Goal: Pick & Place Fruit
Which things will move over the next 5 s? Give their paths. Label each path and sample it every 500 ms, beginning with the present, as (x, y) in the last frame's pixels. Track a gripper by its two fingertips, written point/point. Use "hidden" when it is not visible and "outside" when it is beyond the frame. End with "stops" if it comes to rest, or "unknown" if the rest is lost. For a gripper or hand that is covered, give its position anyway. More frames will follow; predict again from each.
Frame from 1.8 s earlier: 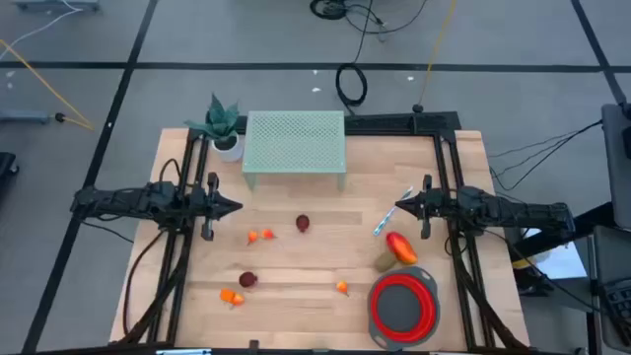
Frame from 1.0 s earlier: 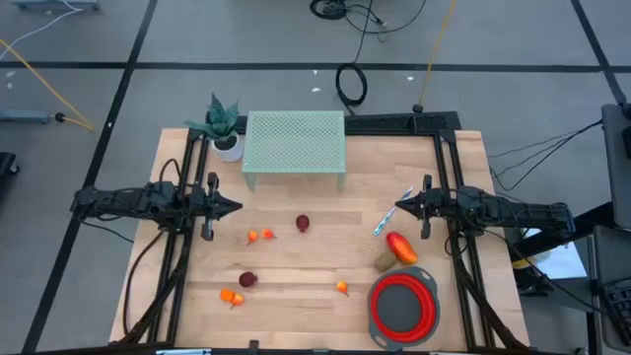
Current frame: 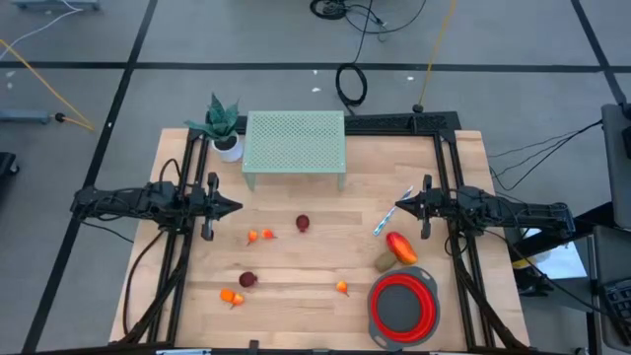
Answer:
robot's right gripper: (396, 205)/(396, 205) (397, 199)/(397, 199) (398, 198)/(398, 198) (398, 198)/(398, 198) (399, 222)/(399, 222) (404, 246)/(404, 246) (425, 281)/(425, 281) (438, 300)/(438, 300) (442, 307)/(442, 307) (444, 305)/(444, 304) (443, 306)/(446, 302)

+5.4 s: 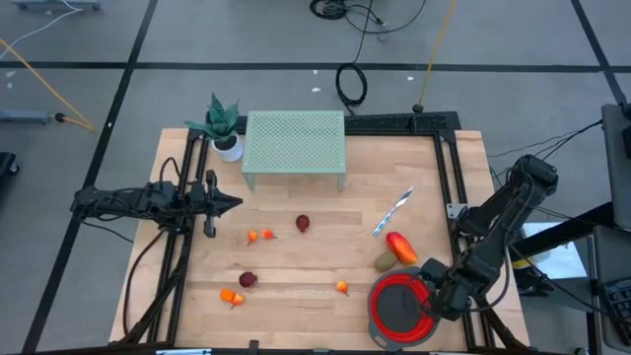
red and gray colander: (403, 308) (404, 308) (407, 311) (404, 313) (380, 288) (357, 253) (343, 226) (336, 215) (333, 200) (334, 193) (335, 188)
robot's left gripper: (243, 201)/(243, 202) (243, 201)/(243, 202) (243, 201)/(243, 202) (243, 201)/(243, 202) (240, 194)/(240, 195) (239, 190)/(239, 190) (236, 192)/(236, 193) (249, 182)/(249, 190) (273, 184)/(276, 201) (297, 179)/(304, 196) (312, 178)/(322, 194)
robot's right gripper: (437, 308)/(448, 297) (430, 313)/(441, 304) (433, 308)/(436, 306) (425, 305)/(426, 305) (401, 276)/(401, 276) (370, 237)/(370, 237) (363, 217)/(363, 217) (355, 208)/(355, 208) (358, 194)/(358, 194) (362, 186)/(362, 186) (361, 186)/(362, 186)

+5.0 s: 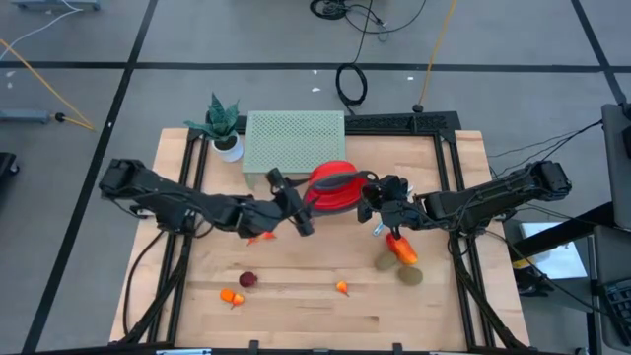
red and gray colander: (335, 188) (335, 187) (334, 188) (334, 192) (330, 196) (323, 190) (315, 178) (310, 172) (307, 166) (299, 159) (290, 152)
robot's left gripper: (312, 178)/(322, 194) (311, 172)/(322, 186) (316, 178)/(318, 181) (319, 180)/(319, 180) (315, 178)/(315, 178) (305, 171)/(305, 171) (290, 154)/(290, 154) (285, 148)/(285, 148) (286, 149)/(286, 149) (281, 146)/(281, 146) (269, 139)/(269, 139)
robot's right gripper: (361, 186)/(362, 186) (358, 185)/(359, 185) (358, 185)/(358, 185) (353, 192)/(356, 190) (351, 201)/(356, 196) (353, 211)/(359, 206) (361, 218)/(364, 214) (363, 231)/(363, 231) (367, 222)/(367, 222) (383, 214)/(383, 214) (396, 212)/(396, 212)

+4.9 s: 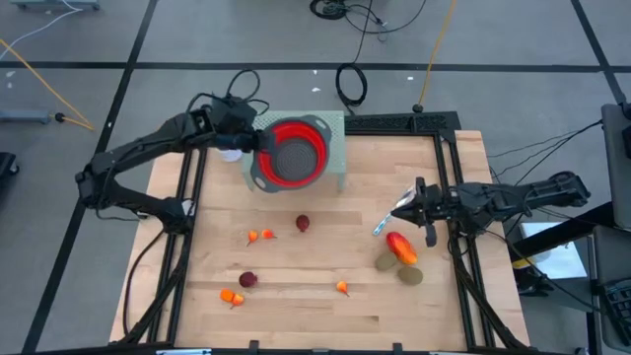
red and gray colander: (291, 154) (286, 145) (282, 134) (279, 125) (279, 121) (281, 114) (281, 123) (278, 132) stops
robot's left gripper: (271, 140)/(271, 140) (265, 135)/(265, 135) (261, 129)/(261, 129) (259, 122)/(259, 122) (258, 122)/(258, 122) (257, 109)/(257, 109) (262, 118)/(262, 118) stops
robot's right gripper: (393, 212)/(393, 212) (409, 209)/(409, 209) (419, 205)/(419, 205) (416, 206)/(416, 206) (406, 211)/(406, 211) stops

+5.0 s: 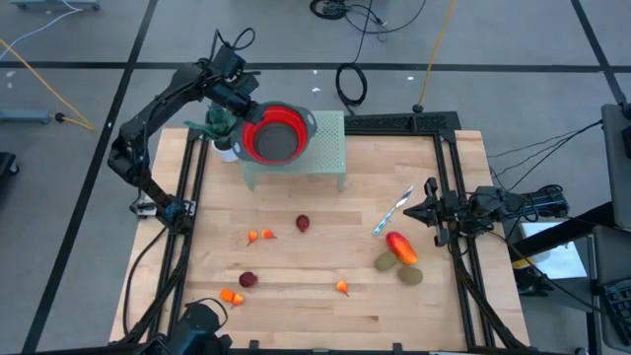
robot's left gripper: (262, 120)/(262, 120) (263, 123)/(263, 123) (263, 124)/(263, 124) (262, 122)/(262, 122) (261, 126)/(261, 126) (261, 126)/(261, 126) (259, 125)/(259, 125) (256, 124)/(259, 125) (252, 121)/(259, 124) (246, 116)/(255, 119) (232, 96)/(241, 100)

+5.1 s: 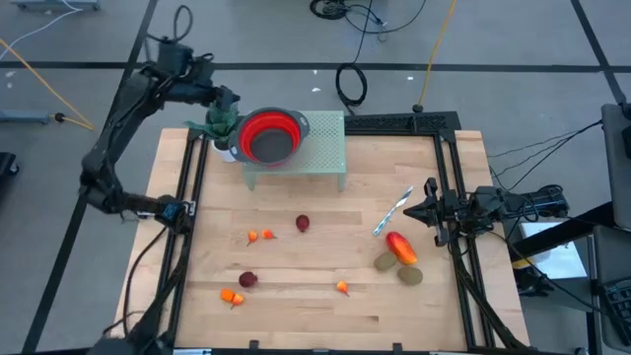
robot's left gripper: (229, 95)/(239, 99) (226, 110)/(234, 116) (228, 133)/(236, 141) (232, 142)/(239, 150) (240, 155)/(246, 166) (249, 185)/(256, 196) (248, 214)/(256, 226) (246, 240)/(255, 253) (236, 257)/(245, 270) (233, 257)/(235, 274) (246, 262)/(242, 279)

